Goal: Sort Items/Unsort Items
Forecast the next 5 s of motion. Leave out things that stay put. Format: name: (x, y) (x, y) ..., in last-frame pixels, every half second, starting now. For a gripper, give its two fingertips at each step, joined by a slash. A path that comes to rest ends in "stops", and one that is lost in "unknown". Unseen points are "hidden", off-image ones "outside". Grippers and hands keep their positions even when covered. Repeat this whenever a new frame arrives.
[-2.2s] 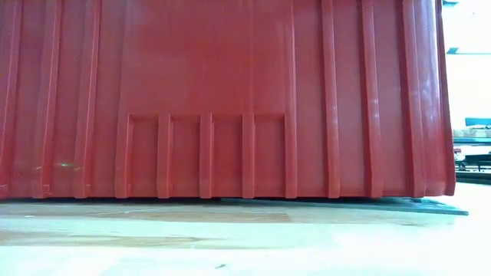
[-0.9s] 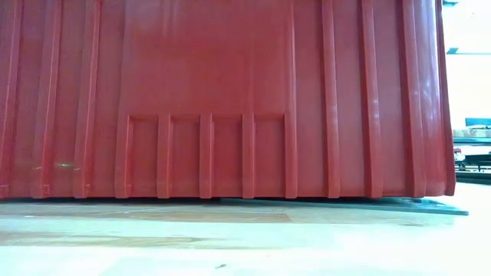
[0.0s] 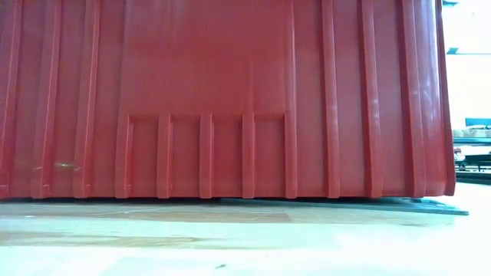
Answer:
red ribbed plastic bin: (215, 92) (215, 92) (215, 92) (239, 93) (269, 93) (282, 94) (282, 94) (282, 94) (284, 93) (311, 97) (349, 104)
flat dark teal board: (357, 204) (357, 204) (357, 204) (392, 203) (430, 203) (445, 202) (445, 202) (445, 202) (446, 202) (447, 202) hidden

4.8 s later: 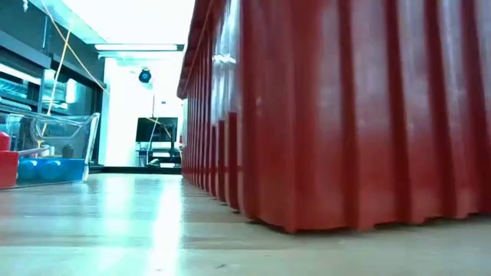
black robot gripper: outside outside (87, 15)/(91, 14) (95, 22)/(100, 21) outside outside outside outside (143, 1)/(147, 1) (151, 13)/(155, 12) outside

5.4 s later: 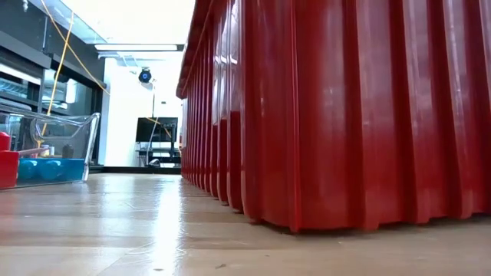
red ribbed plastic bin: (351, 103) (341, 107) (245, 103) (225, 103) stops
flat dark teal board: hidden hidden (437, 243) (403, 250) (399, 251) stops

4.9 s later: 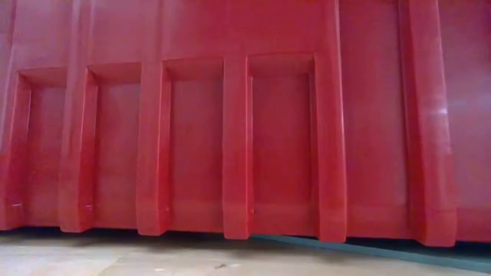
red ribbed plastic bin: (222, 103) (222, 103) (222, 103) (222, 103) (222, 103) (222, 103) (225, 103) (234, 101) stops
flat dark teal board: (399, 251) (399, 251) (399, 251) (399, 251) (399, 251) (399, 251) (394, 251) (376, 251) stops

